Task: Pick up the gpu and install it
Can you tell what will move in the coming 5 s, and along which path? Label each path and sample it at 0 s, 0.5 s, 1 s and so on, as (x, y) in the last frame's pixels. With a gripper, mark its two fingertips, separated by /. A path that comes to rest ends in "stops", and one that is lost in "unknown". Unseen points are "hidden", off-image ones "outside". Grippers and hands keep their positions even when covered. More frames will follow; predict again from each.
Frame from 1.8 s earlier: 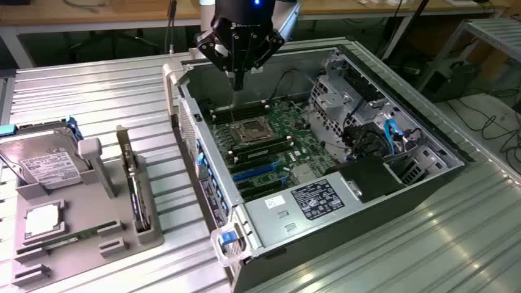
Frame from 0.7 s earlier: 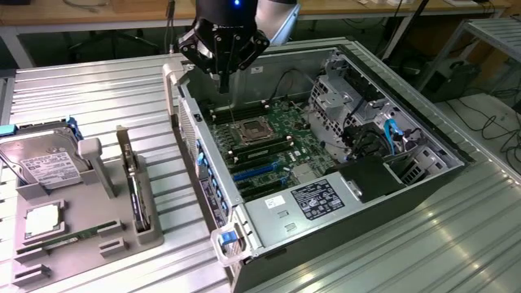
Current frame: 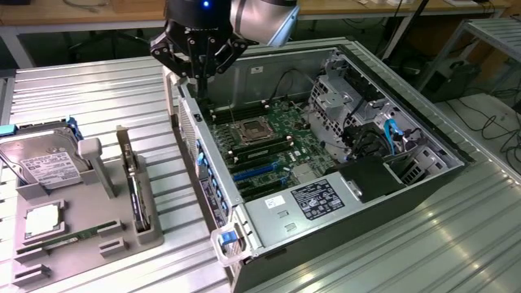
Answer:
gripper: (202, 94)/(202, 94) (200, 94)/(200, 94) (198, 94)/(197, 95) (194, 95)/(194, 95) (191, 96)/(191, 96) (189, 96)/(188, 96) (186, 97)/(186, 97) (184, 97)/(183, 97) (181, 98)/(181, 98) (179, 99)/(178, 99) (176, 99)/(176, 99)

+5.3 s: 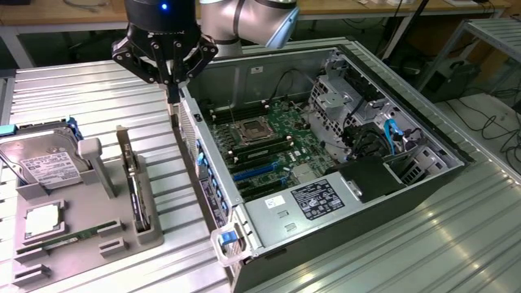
gripper: (175, 99)/(174, 99) (171, 100)/(171, 100) (168, 101)/(168, 101) (165, 102)/(165, 102) (162, 103)/(162, 103) (160, 104)/(159, 104) (157, 106)/(157, 106) (155, 107)/(154, 107) (152, 109)/(152, 109) (149, 110)/(149, 110) (147, 112)/(147, 112)

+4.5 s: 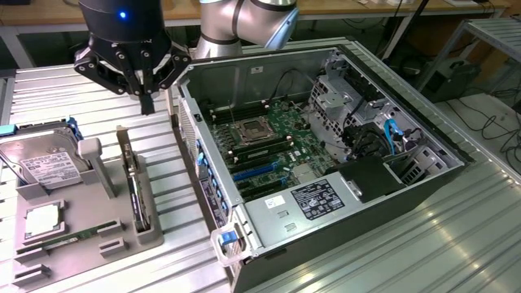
gripper: (149, 110)/(149, 110) (147, 112)/(147, 112) (144, 114)/(144, 114) (139, 118)/(139, 118) (134, 121)/(134, 121) (129, 124)/(129, 124) (123, 128)/(123, 128) (119, 131)/(119, 131) (114, 133)/(113, 133) (109, 135)/(108, 135) (108, 135)/(108, 135)

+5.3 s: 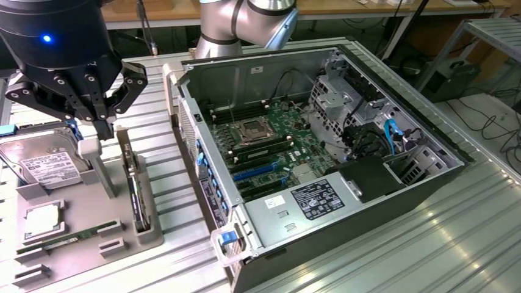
gripper: (108, 135)/(108, 135) (108, 135)/(108, 135) (110, 135)/(106, 136) (118, 134)/(98, 137) (129, 130)/(84, 137) (132, 128)/(79, 137) (132, 128)/(79, 137) (133, 130)/(80, 138) (133, 131)/(81, 140) stops

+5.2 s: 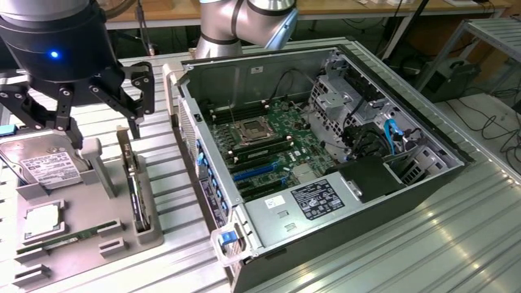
gripper: (134, 135)/(83, 144) (135, 138)/(85, 147) (136, 141)/(86, 149) (137, 143)/(87, 152) (137, 145)/(88, 153) (138, 146)/(89, 155) (138, 147)/(89, 155) (138, 148)/(90, 157) (139, 151)/(92, 160) (139, 153)/(93, 164) (140, 155)/(94, 166)

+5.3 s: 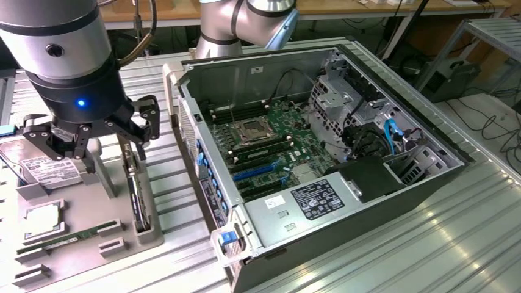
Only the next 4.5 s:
gripper: (141, 157)/(95, 168) (142, 160)/(97, 171) (142, 164)/(99, 175) (144, 167)/(100, 178) (145, 171)/(102, 182) (146, 175)/(104, 186) (147, 180)/(106, 191) stops

